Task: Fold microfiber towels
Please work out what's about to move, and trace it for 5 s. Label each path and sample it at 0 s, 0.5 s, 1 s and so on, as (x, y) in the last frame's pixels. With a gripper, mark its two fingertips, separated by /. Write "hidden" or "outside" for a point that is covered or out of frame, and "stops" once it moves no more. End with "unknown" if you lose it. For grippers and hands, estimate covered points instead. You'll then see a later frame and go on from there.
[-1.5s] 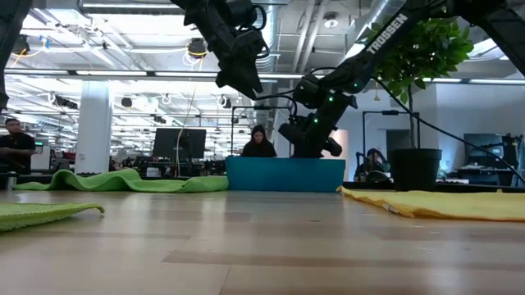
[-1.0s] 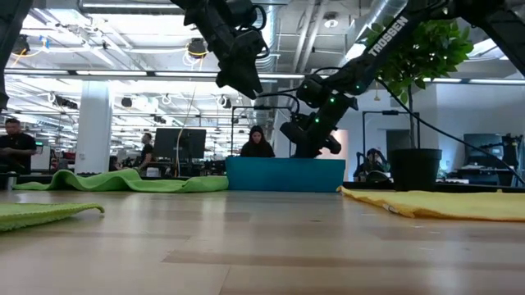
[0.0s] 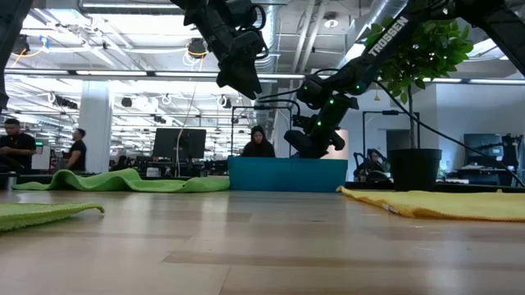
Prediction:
robot's left gripper: (255, 98)/(259, 93) (251, 106)/(257, 100) (262, 134)/(267, 130) (273, 168)/(278, 167) (269, 184)/(273, 184) (267, 179)/(271, 179) (277, 157)/(281, 155) (274, 139)/(279, 138) (263, 138)/(268, 137) (251, 106)/(253, 103) (229, 76)/(228, 67)
robot's right gripper: (298, 168)/(302, 168) (292, 158)/(301, 158) (296, 125)/(303, 125) (289, 78)/(294, 80) (285, 76)/(290, 78) (283, 73)/(287, 76) (285, 61)/(289, 64) (268, 83)/(270, 87) (265, 73)/(264, 80) (307, 22)/(304, 31) (380, 16)/(371, 28)

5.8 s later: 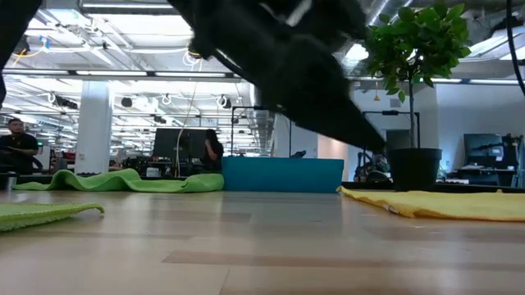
yellow microfiber towel: (453, 203) (453, 203) (453, 204) (453, 204) (425, 197) (401, 190) (395, 182) (389, 174) (379, 153) (369, 144) (363, 147)
robot's left gripper: (384, 143)/(385, 146) (428, 189)/(437, 197) (414, 216)/(426, 226) (403, 228)/(406, 232) (353, 214)/(353, 215) (321, 155)/(321, 155) (320, 125)/(320, 125) (321, 120)/(321, 120) (299, 78)/(299, 78) (285, 49)/(285, 49) (265, 62)/(265, 62)
robot's right gripper: outside outside outside outside outside/(462, 8) (463, 87)/(444, 91) (437, 149)/(427, 143) (424, 163)/(417, 155) (451, 167)/(440, 159) (471, 170)/(455, 163) outside/(506, 171)

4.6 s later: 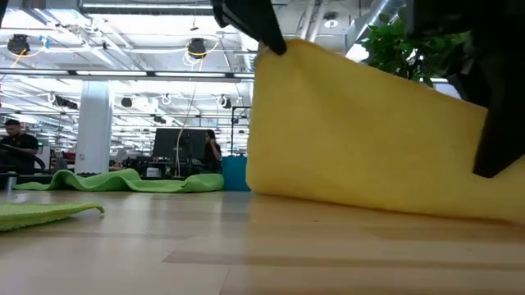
yellow microfiber towel: (367, 143) (362, 148) (349, 162) (340, 169) (341, 178) (342, 179) (341, 193) stops
robot's left gripper: (281, 52)/(281, 52) (264, 63)/(264, 63) (240, 92)/(240, 92) (236, 134)/(236, 134) (259, 141)/(259, 141) (263, 140)/(265, 141) (253, 142)/(259, 146) (218, 175)/(211, 184) (231, 179)/(227, 190) (236, 171)/(231, 182) (233, 189)/(229, 198)
robot's right gripper: (483, 172)/(465, 165) (523, 177)/(509, 172) (464, 157)/(463, 157) (414, 142)/(413, 141) (406, 146)/(406, 145) (409, 152)/(408, 147) (415, 152)/(412, 136) (412, 106)/(416, 99) (403, 93)/(407, 91) stops

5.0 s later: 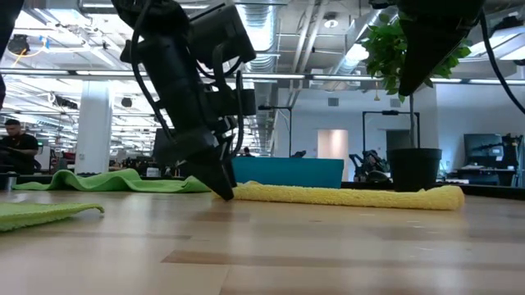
yellow microfiber towel: (339, 196) (335, 196) (340, 195) (374, 193) (395, 193) (421, 193) (421, 192) (421, 192) (387, 197) (366, 198) (355, 198)
robot's left gripper: (233, 189)/(229, 198) (232, 191)/(229, 200) (240, 185)/(240, 185) (288, 157)/(288, 157) (349, 152)/(349, 152) (413, 157)/(413, 157) (421, 136)/(421, 136) (346, 176)/(346, 176) (269, 184)/(269, 184) (236, 181)/(236, 181) (225, 177)/(225, 177)
robot's right gripper: (403, 94)/(407, 91) (403, 94)/(407, 91) (403, 94)/(407, 91) (404, 94)/(408, 91) (423, 97)/(427, 90) (449, 92)/(452, 84) (463, 82)/(467, 76) (464, 85)/(468, 80) (455, 96)/(453, 95) (491, 154)/(476, 146) (467, 206)/(457, 194)

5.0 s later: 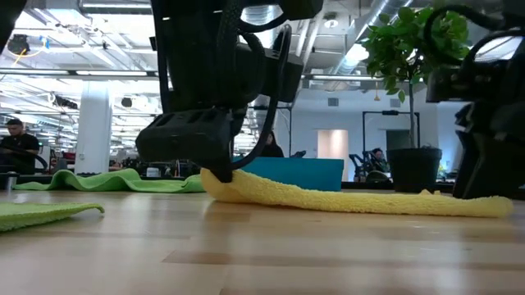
yellow microfiber towel: (354, 198) (365, 196) (385, 192) (406, 188) (419, 186) (423, 187) (426, 187) (433, 190) (441, 193) stops
robot's left gripper: (225, 177)/(225, 178) (300, 162)/(300, 162) (377, 114)/(377, 114) (404, 111)/(404, 111) (416, 105)/(416, 105) (413, 112)/(413, 112) (411, 112)/(421, 114) (428, 92)/(441, 95) (429, 131)/(441, 141) (441, 134)/(455, 144) (442, 135)/(455, 145)
robot's right gripper: (466, 208)/(456, 196) (463, 217)/(455, 205) (465, 219)/(456, 206) (466, 215)/(456, 203) (482, 151)/(467, 150) (493, 126)/(475, 131) (495, 127)/(478, 132) (496, 128)/(478, 132) (497, 128)/(480, 132) (481, 129)/(468, 132) (453, 134)/(446, 135)

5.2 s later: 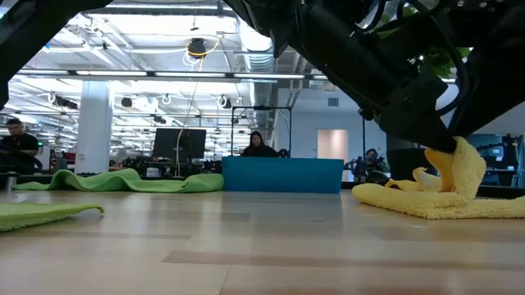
yellow microfiber towel: (445, 193) (445, 193) (444, 191) (444, 189) (447, 190) (453, 193) (458, 196) (459, 197) (461, 195) (460, 195) (455, 192)
robot's left gripper: (441, 135)/(455, 145) (441, 134)/(455, 143) (440, 126)/(455, 136) (443, 110)/(459, 118) (419, 110)/(432, 117) (392, 153)/(404, 158) (404, 176)/(414, 183) (416, 190)/(416, 207) (416, 199)/(418, 215) (408, 206)/(408, 206) (421, 183)/(421, 183)
robot's right gripper: (456, 135)/(448, 137) (456, 135)/(448, 137) (461, 137)/(453, 139) (463, 140)/(457, 141) (499, 144)/(485, 147) (523, 116)/(502, 126) (503, 121)/(488, 128) (503, 122)/(488, 128) (504, 121)/(487, 127) outside/(493, 134) (516, 210)/(479, 191)

